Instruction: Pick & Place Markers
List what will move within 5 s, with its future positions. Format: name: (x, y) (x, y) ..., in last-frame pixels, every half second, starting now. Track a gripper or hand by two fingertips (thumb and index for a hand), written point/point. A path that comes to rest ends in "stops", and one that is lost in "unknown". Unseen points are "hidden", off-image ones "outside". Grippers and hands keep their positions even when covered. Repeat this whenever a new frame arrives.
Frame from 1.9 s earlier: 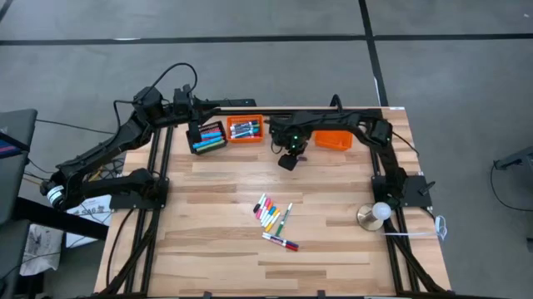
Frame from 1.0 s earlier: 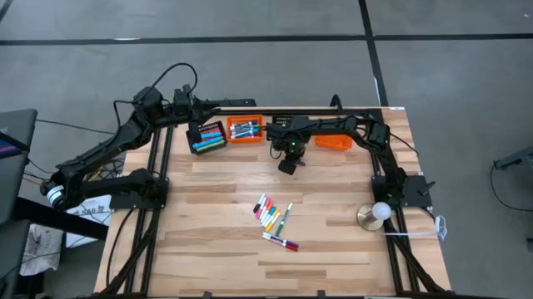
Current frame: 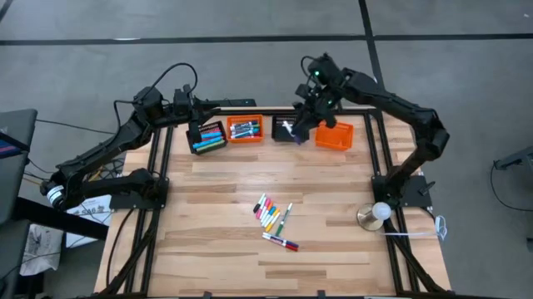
white marker with purple cap: (292, 133) (280, 132) hidden hidden hidden hidden hidden hidden (288, 135) stops
hand on the right: outside outside outside (321, 295)/(321, 284) (317, 292)/(315, 279) (315, 290)/(312, 279) (314, 290)/(311, 278) (313, 288)/(310, 277) (316, 290)/(313, 279) outside outside
robot's right gripper: (291, 134)/(291, 133) (277, 131)/(277, 130) (290, 120)/(290, 119) (292, 112)/(292, 111) (290, 126)/(290, 125) (290, 126)/(290, 125) (290, 128)/(290, 127) (289, 128)/(289, 127) (289, 130)/(289, 127) (284, 119)/(284, 116) (288, 132)/(287, 128)

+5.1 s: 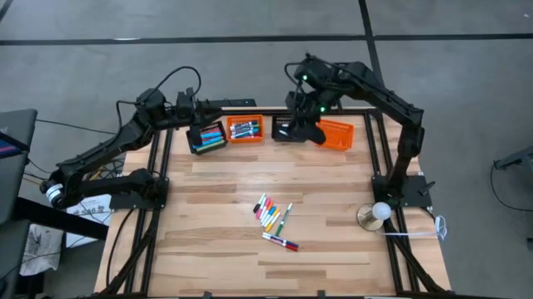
robot's left gripper: (222, 110)/(223, 114) (225, 115)/(226, 119) (230, 121)/(230, 125) (235, 123)/(236, 127) (240, 128)/(241, 131) (228, 138)/(228, 142) (224, 140)/(224, 144) (224, 140)/(225, 144) (224, 140)/(225, 144) (227, 144)/(227, 148) (227, 144)/(227, 148)
robot's right gripper: (288, 138)/(287, 135) (297, 163)/(296, 160) (306, 166)/(306, 162) (300, 185)/(299, 181) (290, 212)/(289, 208) (278, 218)/(276, 215) (278, 215)/(275, 211) (272, 213)/(267, 206) (276, 216)/(271, 209) (276, 215)/(273, 209) (282, 209)/(279, 204)

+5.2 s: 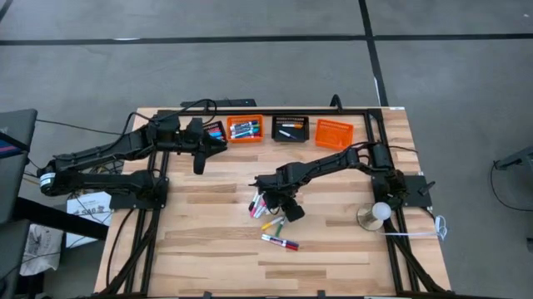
white marker with light blue cap: (272, 207) (272, 206) (272, 206) (272, 206) (272, 206) (272, 206) (270, 205) hidden hidden (280, 175) (294, 172)
robot's right gripper: (284, 207)/(281, 201) (289, 201)/(286, 194) (284, 195)/(282, 188) (274, 206)/(271, 200) (275, 206)/(272, 200) (276, 206)/(272, 199) (277, 203)/(274, 198) (282, 199)/(282, 198) (288, 186)/(288, 184) (286, 180)/(285, 179) (299, 178)/(296, 177)

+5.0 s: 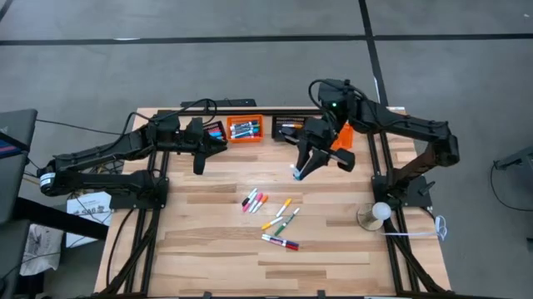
white marker with light blue cap: (295, 172) (281, 145) hidden hidden (290, 126) (289, 130) (289, 129) (290, 130) (291, 130) hidden hidden
robot's right gripper: (299, 178)/(297, 177) (281, 150)/(281, 148) (290, 124)/(290, 123) (300, 127)/(300, 125) (292, 126)/(292, 125) (293, 132)/(293, 130) (293, 132)/(293, 130) (295, 132)/(295, 130) (296, 134)/(295, 131) (293, 131)/(293, 127) (287, 146)/(285, 143)

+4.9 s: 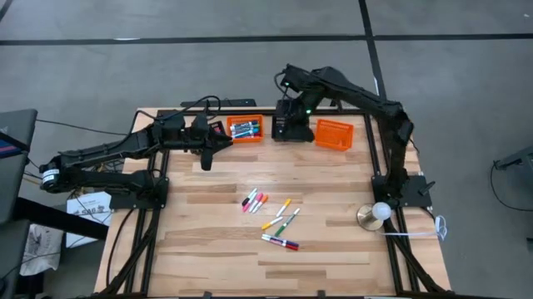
white marker with yellow cap: (283, 208) (283, 208) (283, 208) (283, 208) hidden hidden hidden hidden hidden (276, 155) (277, 149)
robot's left gripper: (232, 139)/(233, 143) (232, 141)/(233, 145) (233, 145)/(233, 150) (220, 156)/(220, 160) (215, 164)/(215, 168) stops
robot's right gripper: (284, 141)/(282, 137) (292, 181)/(289, 176) (286, 202)/(283, 197) (284, 209)/(281, 204) (283, 210)/(280, 206) (285, 214)/(282, 210) (284, 212)/(281, 209) (283, 202)/(283, 201) (277, 171)/(277, 170) (275, 157)/(273, 157) (268, 158)/(268, 158)

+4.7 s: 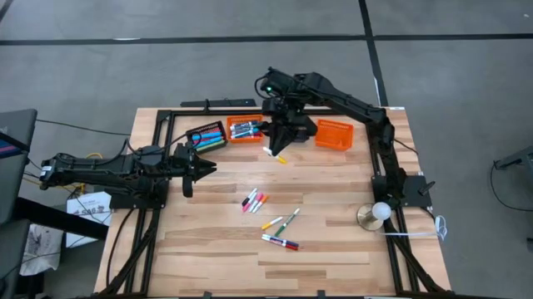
white marker with yellow cap: (274, 155) (280, 143) hidden hidden hidden (290, 126) stops
robot's right gripper: (274, 155)/(273, 155) (278, 147)/(278, 146) (286, 114)/(286, 112) (287, 111)/(287, 109) (286, 126)/(286, 125) (287, 131)/(287, 130) (286, 131)/(286, 130) (286, 132)/(286, 129) (283, 123)/(283, 120) (288, 129)/(287, 127) (307, 135)/(307, 135)

